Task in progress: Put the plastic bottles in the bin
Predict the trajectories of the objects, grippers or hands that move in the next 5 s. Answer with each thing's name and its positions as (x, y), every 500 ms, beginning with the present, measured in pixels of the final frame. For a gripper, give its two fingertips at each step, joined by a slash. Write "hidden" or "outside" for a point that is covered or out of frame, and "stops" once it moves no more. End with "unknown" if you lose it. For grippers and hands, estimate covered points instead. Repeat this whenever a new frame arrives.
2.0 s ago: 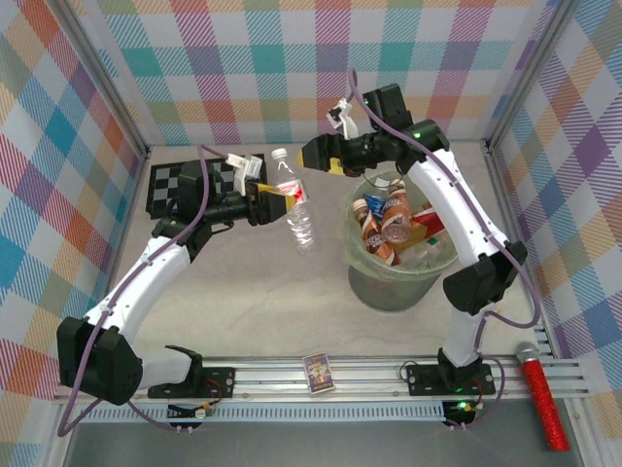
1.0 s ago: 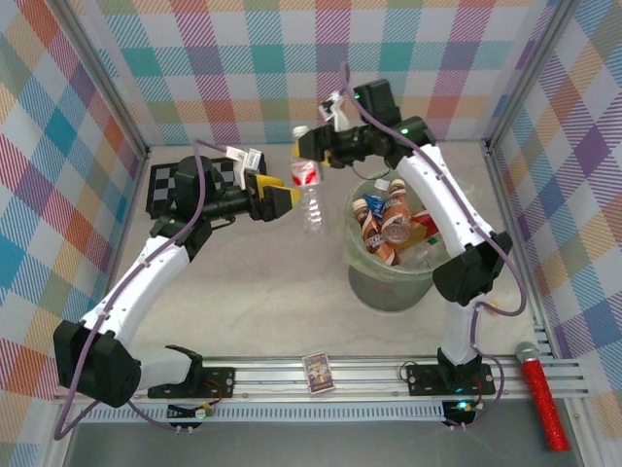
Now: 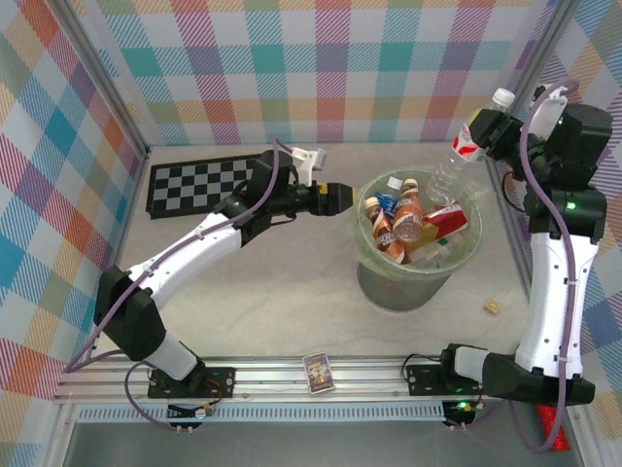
clear water bottle with red label and white cap: (465, 152) (448, 166) (422, 179) (436, 178) (431, 194) (420, 207) (417, 213) (420, 222) (416, 221) (411, 214) (407, 209)
grey bin with green liner: (417, 237) (417, 237) (411, 242) (405, 246) (396, 246) (391, 246) (389, 245) (387, 243) (384, 241) (378, 237) (370, 231)
orange-brown labelled bottle: (408, 212) (398, 211) (401, 219) (392, 231) (380, 222) (380, 211) (388, 206) (396, 209) (391, 209) (385, 204) (376, 197)
orange-brown labelled bottle: (386, 233) (388, 235) (385, 246) (382, 251) (371, 249) (366, 247) (363, 244) (357, 236) (353, 233) (347, 226) (343, 224)
clear bottle with blue label: (388, 205) (385, 204) (375, 207) (380, 205) (380, 201) (377, 201) (373, 202) (371, 200) (365, 198) (360, 195) (349, 189)
red and gold bottle: (435, 225) (434, 232) (431, 238) (426, 244) (409, 252) (398, 255) (392, 253) (383, 249) (382, 247) (377, 240) (372, 236)
clear bottle with green label: (433, 251) (433, 254) (431, 261) (421, 266) (400, 269) (385, 270) (376, 267) (365, 263) (362, 260) (357, 254) (352, 249)
robot's left gripper: (336, 192)/(355, 195) (350, 196)/(367, 199) (348, 193)/(361, 194) (346, 194)/(356, 195) (345, 194)/(355, 195) (341, 196)/(351, 197) (340, 195)/(350, 196) (337, 195)/(346, 195) (333, 194)/(341, 194) (325, 189)/(333, 189) (312, 181)/(320, 181)
robot's right gripper: (477, 116)/(493, 123) (460, 135)/(473, 140) (428, 151)/(440, 155) (444, 144)/(461, 146) (431, 171)/(447, 171) (412, 187)/(428, 184) (398, 205)/(417, 202) (408, 181)/(438, 178) (379, 191)/(395, 191) (370, 174)/(388, 173) (336, 215)/(352, 210)

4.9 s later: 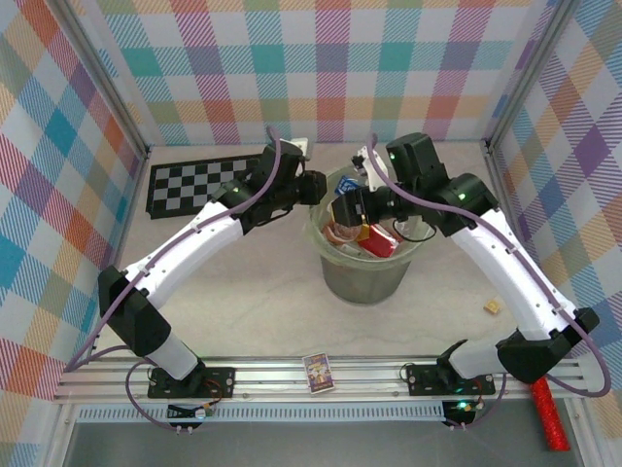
clear water bottle with red label and white cap: (407, 209) (405, 207) (404, 208) (402, 209) (402, 210) (405, 212) (409, 213) (412, 214) (414, 212) (413, 211) (394, 207)
grey bin with green liner: (370, 232) (369, 229) (369, 229) (365, 231) (364, 233) (366, 232) (371, 231) (375, 230) (376, 229) (374, 228) (356, 227)
orange-brown labelled bottle: (377, 197) (373, 194) (374, 192) (373, 197) (376, 198) (381, 196) (385, 196) (389, 195) (391, 195) (390, 194) (370, 192)
orange-brown labelled bottle: (343, 225) (344, 222) (341, 222) (329, 211) (324, 206) (327, 204) (333, 200) (338, 197) (338, 197) (336, 197) (316, 198)
clear bottle with blue label: (349, 189) (348, 189) (348, 188) (349, 191) (351, 193) (355, 192) (360, 192) (364, 192) (366, 191) (365, 190) (346, 189)
red and gold bottle: (372, 236) (371, 235) (370, 235) (363, 235) (361, 233) (362, 231) (366, 230) (370, 229) (371, 228) (369, 227) (350, 225)
clear bottle with green label: (352, 249) (352, 247) (352, 247) (344, 246) (341, 245) (343, 243) (346, 242) (349, 240) (349, 240) (348, 239) (331, 238)
robot's left gripper: (313, 182)/(321, 182) (312, 181)/(319, 181) (311, 181)/(319, 180) (305, 179)/(313, 179) (283, 172)/(296, 170) (286, 179)/(305, 178) (295, 173)/(313, 173) (309, 169)/(325, 170) (298, 171)/(322, 173) (236, 172)/(271, 168) (190, 214)/(223, 200)
robot's right gripper: (333, 210)/(350, 205) (345, 225)/(361, 219) (346, 213)/(363, 208) (327, 200)/(344, 195) (336, 177)/(353, 175) (337, 170)/(355, 170) (358, 150)/(382, 150) (378, 172)/(395, 174) (426, 158)/(451, 166) (432, 191)/(453, 210) (395, 195)/(415, 209)

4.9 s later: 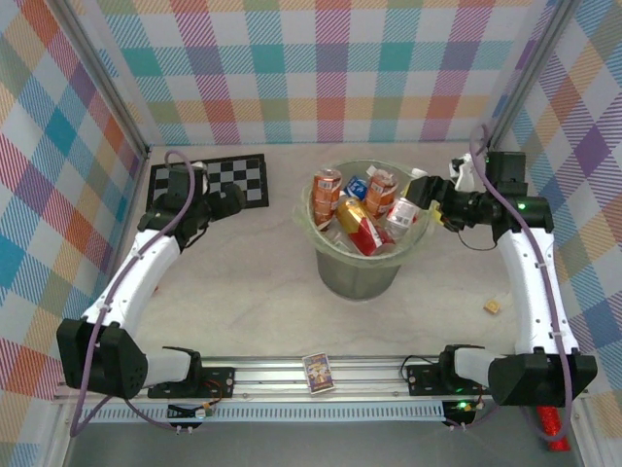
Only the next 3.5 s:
clear water bottle with red label and white cap: (403, 208) (357, 200) stops
grey bin with green liner: (365, 228) (321, 225) stops
orange-brown labelled bottle: (380, 193) (331, 189) stops
orange-brown labelled bottle: (326, 197) (278, 200) stops
clear bottle with blue label: (356, 190) (308, 187) stops
red and gold bottle: (359, 226) (316, 223) stops
clear bottle with green label: (339, 238) (298, 237) stops
robot's left gripper: (201, 208)/(234, 196) (175, 226)/(208, 209) (176, 230)/(207, 215) (183, 224)/(215, 213) (185, 231)/(217, 223) (193, 233)/(225, 228) stops
robot's right gripper: (404, 195)/(424, 210) (356, 192)/(376, 204) (420, 180)/(451, 194) (426, 222)/(459, 233) (423, 225)/(455, 232) (416, 226)/(448, 229) stops

